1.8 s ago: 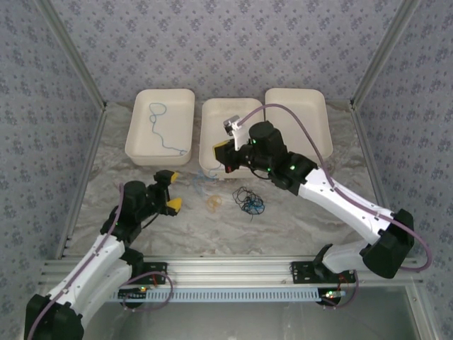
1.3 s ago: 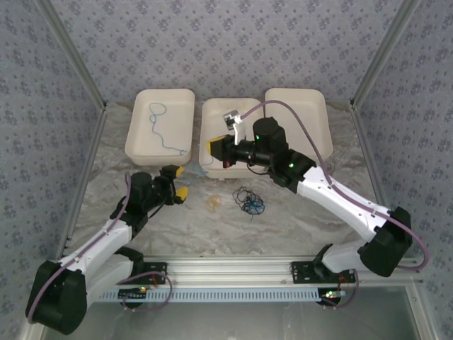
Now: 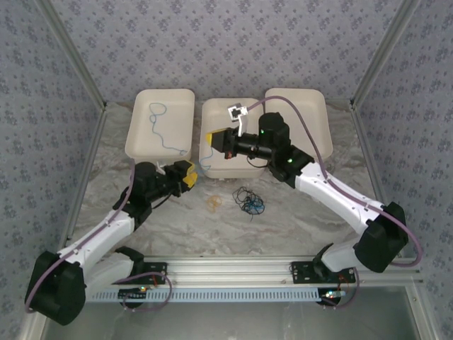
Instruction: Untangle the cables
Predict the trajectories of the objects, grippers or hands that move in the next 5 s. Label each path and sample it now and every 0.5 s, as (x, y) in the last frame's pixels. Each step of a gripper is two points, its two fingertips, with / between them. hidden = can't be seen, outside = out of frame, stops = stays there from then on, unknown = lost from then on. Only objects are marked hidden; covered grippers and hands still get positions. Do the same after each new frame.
blue cable: (201, 166) (200, 166) (197, 166) (196, 165) (197, 163) (197, 161) (204, 159) (207, 157) (207, 157) (195, 152) (174, 142)
robot's left gripper: (196, 174)/(195, 166) (197, 175)/(197, 167) (197, 175)/(196, 162) (198, 171)/(196, 157) (199, 169)/(199, 163) (198, 168)/(198, 168) (162, 158)/(162, 158) (151, 163)/(151, 163) (150, 164)/(149, 164) (145, 156)/(144, 156) (132, 105)/(132, 104)
robot's right gripper: (207, 136)/(207, 136) (204, 138)/(204, 138) (203, 139)/(203, 139) (204, 138)/(205, 138) (207, 136)/(207, 136) (209, 133)/(209, 133) (248, 138)/(248, 138) (272, 138)/(272, 138) (275, 139)/(275, 139) (259, 135)/(259, 135) (191, 115)/(191, 115)

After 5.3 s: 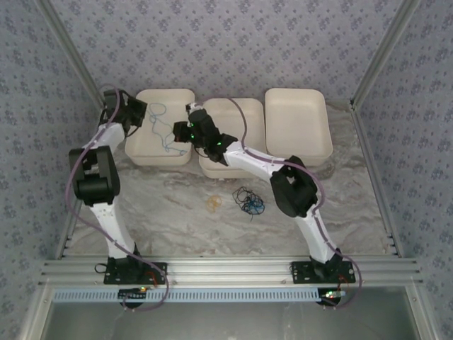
yellow cable: (214, 203) (214, 203) (214, 203) (214, 203) (214, 203) (214, 192) (213, 171) (215, 175) (217, 178) (220, 181) (225, 181)
robot's left gripper: (145, 106)/(145, 105) (149, 97)/(153, 87) (153, 106)/(158, 98) (194, 206)/(204, 202) (202, 212)/(210, 209) (205, 196)/(205, 196) (203, 173)/(203, 173) (205, 174)/(206, 174) (207, 176)/(207, 175) (212, 181)/(213, 181) (214, 180)/(214, 180)
robot's right gripper: (176, 125)/(176, 125) (168, 121)/(182, 124) (186, 134)/(201, 133) (232, 180)/(245, 178) (241, 184)/(253, 182) (242, 186)/(253, 185) (234, 181)/(243, 179) (227, 174)/(233, 174) (223, 176)/(224, 176) (219, 167)/(226, 168) (237, 165)/(246, 164)

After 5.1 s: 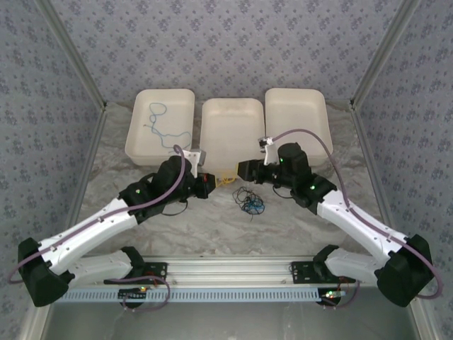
yellow cable: (226, 181) (229, 181) (229, 186) (228, 187) (227, 188) (226, 188) (224, 182) (231, 181) (237, 163) (236, 157) (232, 158)
robot's left gripper: (215, 180)/(215, 180) (216, 181)/(216, 181) (221, 185)/(221, 185) (220, 191)/(220, 191) (219, 190)/(220, 190) (219, 190)/(219, 190) (211, 180)/(211, 180) (216, 182)/(216, 182) (206, 182)/(215, 182) (206, 194)/(215, 185) (223, 183)/(230, 174)
robot's right gripper: (236, 166)/(243, 166) (236, 174)/(241, 174) (234, 178)/(240, 174) (232, 186)/(236, 181) (231, 186)/(233, 183) (230, 183)/(230, 183) (244, 165)/(244, 165) (250, 152)/(250, 152) (247, 142)/(247, 142) (243, 147)/(243, 147) (240, 151)/(240, 151)

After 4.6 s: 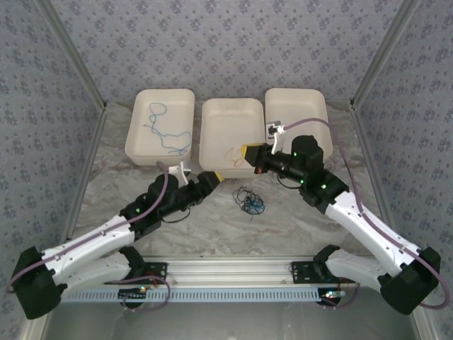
yellow cable: (235, 157) (231, 159) (230, 160) (231, 160) (231, 161) (233, 162) (230, 170) (232, 177) (231, 188) stops
robot's left gripper: (212, 187)/(220, 178) (224, 180)/(230, 171) (220, 172)/(224, 164) (220, 165)/(223, 159) (226, 164)/(228, 162) (217, 162)/(217, 162) (212, 169)/(212, 169) (224, 170)/(224, 170) (227, 179)/(228, 179) (224, 175)/(228, 177) (210, 176)/(218, 172)
robot's right gripper: (243, 148)/(243, 148) (240, 150)/(240, 150) (239, 153)/(239, 153) (240, 153)/(240, 153) (243, 152)/(243, 152) (268, 144)/(268, 144) (284, 144)/(284, 145) (248, 164)/(257, 160) (233, 183)/(239, 175) (232, 177)/(232, 177) (234, 173)/(234, 173)

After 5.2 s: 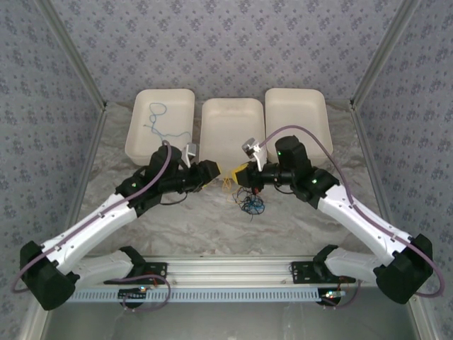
yellow cable: (229, 187) (229, 187) (229, 186) (228, 186) (225, 187) (224, 186) (222, 184) (221, 183) (220, 183) (213, 180) (206, 180)
robot's left gripper: (214, 177)/(221, 171) (221, 176)/(224, 173) (222, 179)/(225, 174) (223, 178)/(225, 175) (221, 177)/(223, 174) (217, 178)/(219, 172) (216, 177)/(218, 171) (217, 176)/(217, 172) (217, 175)/(217, 174) (188, 165)/(188, 165) (183, 162)/(183, 162)
robot's right gripper: (232, 175)/(232, 175) (231, 175)/(231, 174) (230, 174)/(230, 174) (228, 172)/(228, 172) (226, 177)/(227, 177) (228, 175)/(228, 175) (225, 175)/(225, 175) (222, 174)/(222, 174) (222, 173)/(222, 172) (234, 172)/(234, 172) (228, 193)/(228, 193)

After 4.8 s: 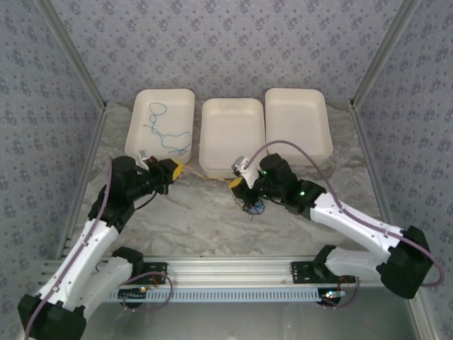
yellow cable: (207, 178) (204, 183) (215, 190) (210, 188) (209, 187) (208, 187) (204, 185) (199, 197) (192, 202) (184, 203) (176, 204)
robot's left gripper: (181, 165)/(181, 164) (185, 172)/(186, 171) (190, 190)/(193, 178) (195, 193)/(199, 183) (198, 191)/(200, 186) (198, 187)/(198, 187) (182, 175)/(182, 175) (184, 178)/(185, 178) (175, 190)/(175, 190) (163, 202)/(163, 202) (162, 202)/(162, 202)
robot's right gripper: (231, 187)/(231, 187) (224, 184)/(224, 184) (218, 181)/(218, 181) (215, 182)/(215, 182) (213, 184)/(214, 184) (214, 184)/(214, 184) (221, 191)/(221, 191) (214, 208)/(215, 207) (211, 206)/(215, 203) (201, 215)/(208, 209) (193, 211)/(198, 205)

